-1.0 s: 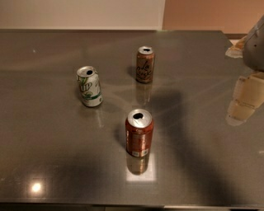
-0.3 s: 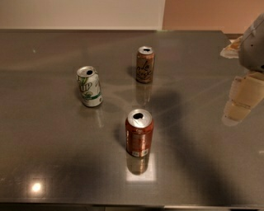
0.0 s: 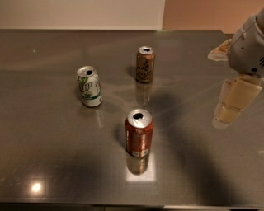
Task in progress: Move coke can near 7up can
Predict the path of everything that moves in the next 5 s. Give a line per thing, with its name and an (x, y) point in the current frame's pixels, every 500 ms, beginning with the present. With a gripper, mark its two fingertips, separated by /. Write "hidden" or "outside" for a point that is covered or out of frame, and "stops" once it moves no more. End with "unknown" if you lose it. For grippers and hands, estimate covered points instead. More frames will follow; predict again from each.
red coke can: (139, 133) (139, 133) (139, 133) (139, 133) (139, 133) (139, 133) (139, 133) (138, 130) (134, 122) (125, 102) (119, 92)
robot gripper: (209, 57)/(218, 125) (187, 65)/(202, 135) (166, 71)/(186, 144) (151, 77)/(171, 148) (141, 84)/(160, 154) (136, 92)/(154, 158) (133, 101)/(149, 158) (131, 110)/(139, 140) (128, 100)/(135, 130) (120, 79)/(126, 109) (114, 70)/(118, 98)

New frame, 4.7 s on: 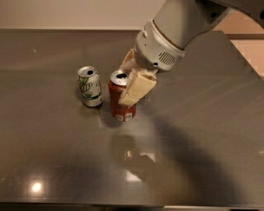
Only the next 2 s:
red coke can: (123, 96) (117, 91) (114, 90) (113, 91) (112, 92)
robot gripper: (118, 73)/(122, 103) (113, 69)/(117, 96) (110, 69)/(114, 95) (109, 71)/(112, 96) (108, 72)/(111, 97)

